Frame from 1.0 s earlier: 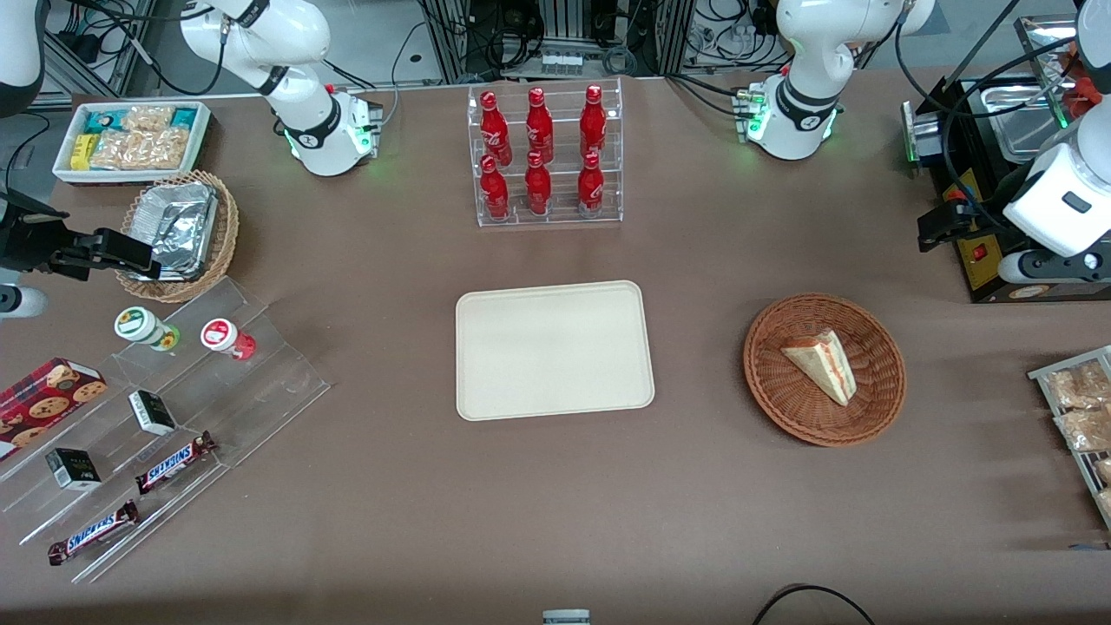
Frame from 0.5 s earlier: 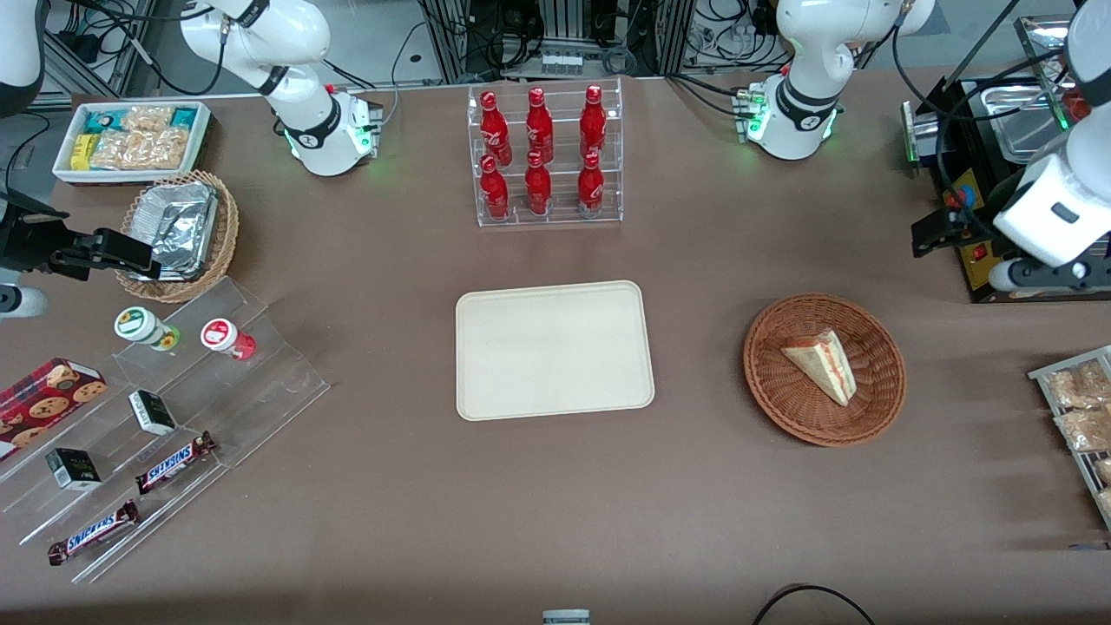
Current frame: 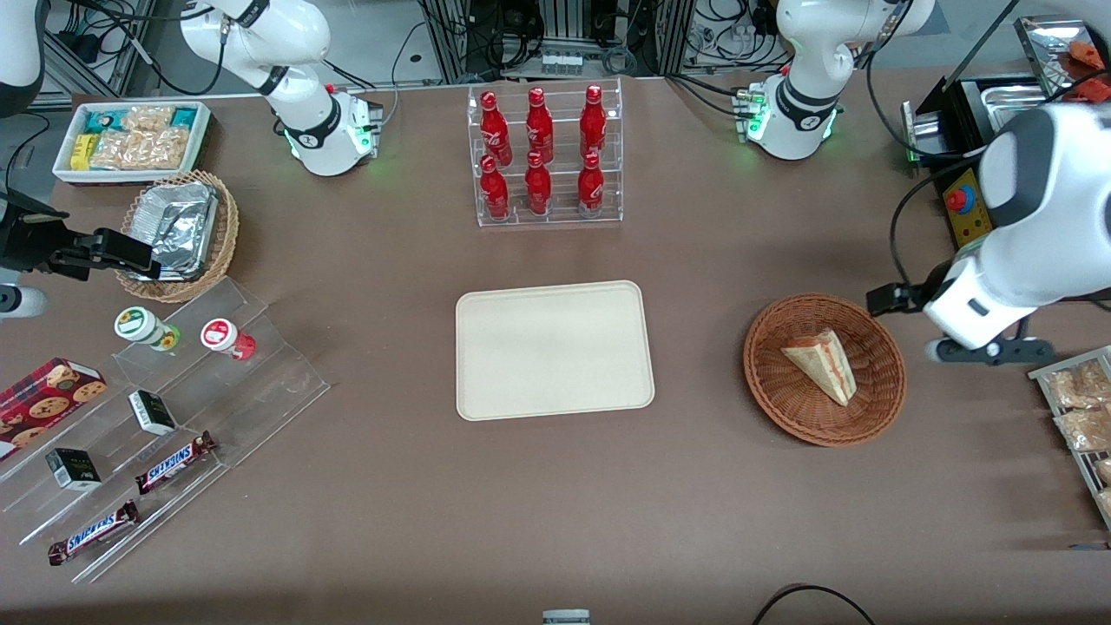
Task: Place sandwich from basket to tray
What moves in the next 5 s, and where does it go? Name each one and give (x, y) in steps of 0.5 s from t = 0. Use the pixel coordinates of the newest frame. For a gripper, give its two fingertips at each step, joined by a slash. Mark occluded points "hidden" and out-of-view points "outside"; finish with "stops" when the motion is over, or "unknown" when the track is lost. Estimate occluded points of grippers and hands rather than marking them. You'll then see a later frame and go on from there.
wrapped triangular sandwich: (823, 365) (823, 365) (823, 365) (823, 365) (823, 365) (826, 363) (795, 366) (681, 360) (583, 356) (573, 354) (564, 352)
gripper: (876, 309)/(938, 308) (845, 331)/(900, 325) (829, 352)/(871, 328) (816, 363)/(854, 335) (808, 367)/(843, 339) (817, 354)/(831, 343) (804, 351)/(812, 347) (674, 341)/(682, 339) (575, 336)/(583, 334) (559, 341)/(567, 340) (553, 334)/(561, 333)

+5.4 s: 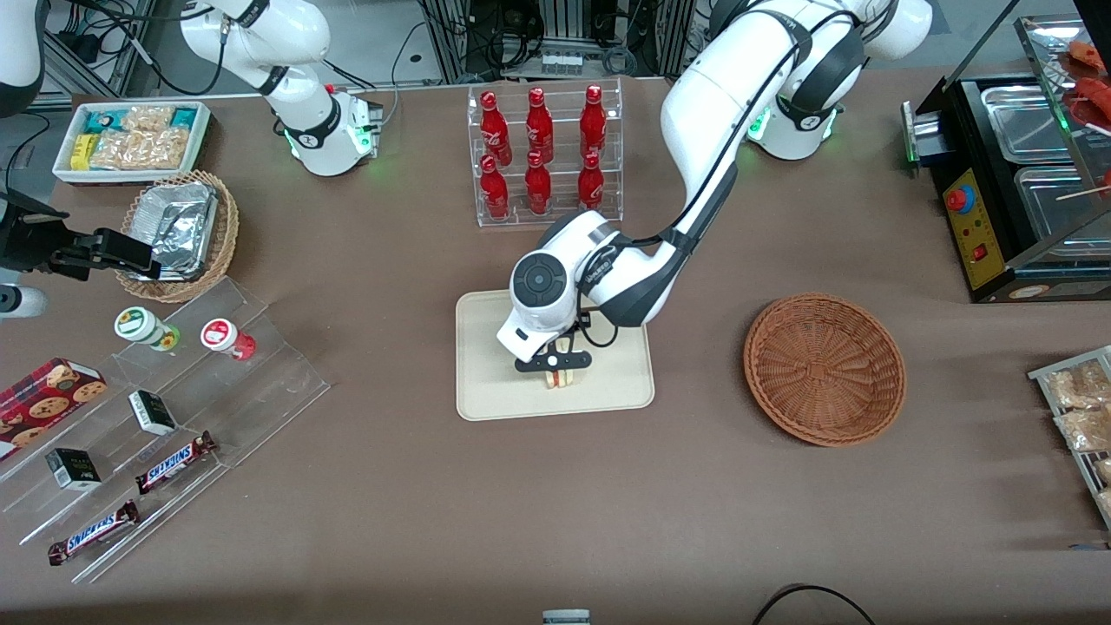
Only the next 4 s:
gripper: (553, 333)/(561, 333) (554, 334)/(563, 333) (536, 339)/(575, 333) (536, 349)/(585, 341) (590, 348)/(645, 345) (721, 364)/(781, 364) (812, 333)/(874, 335) (856, 276)/(922, 274) (882, 245)/(950, 240)

